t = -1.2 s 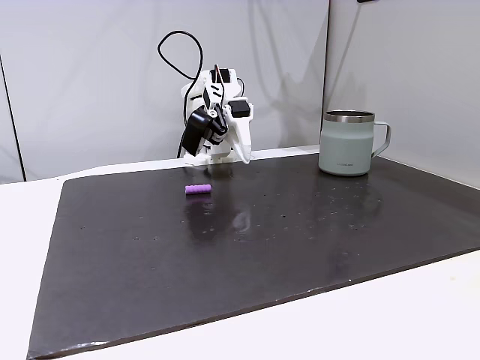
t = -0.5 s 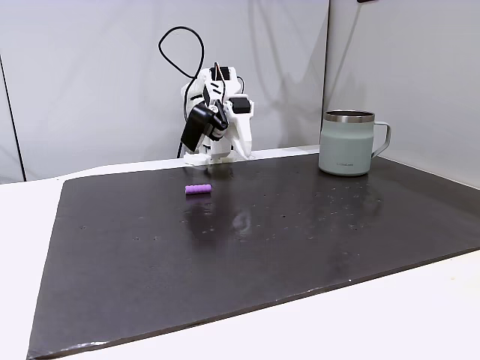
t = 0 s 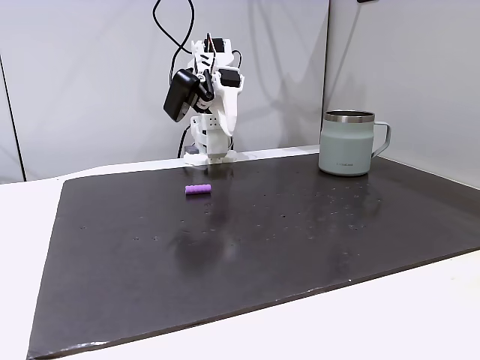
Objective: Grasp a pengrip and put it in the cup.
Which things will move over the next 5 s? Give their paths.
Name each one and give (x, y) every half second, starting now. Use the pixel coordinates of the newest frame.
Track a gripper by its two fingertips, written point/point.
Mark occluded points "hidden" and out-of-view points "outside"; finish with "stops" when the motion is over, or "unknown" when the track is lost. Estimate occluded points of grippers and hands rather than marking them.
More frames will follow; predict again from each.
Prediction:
purple pen grip: (198, 190) (198, 190) (198, 190) (198, 190) (202, 178) (209, 159) (271, 119) (312, 104) (342, 96) (349, 95) hidden
white robot gripper: (229, 136)/(231, 133) (211, 156)/(213, 155) (200, 171)/(205, 172) (191, 184)/(200, 187) (197, 179)/(204, 183) (208, 160)/(209, 163) (269, 121)/(273, 119) (309, 107)/(315, 104) (338, 99)/(345, 96) (346, 99)/(357, 91) (346, 102)/(370, 82)

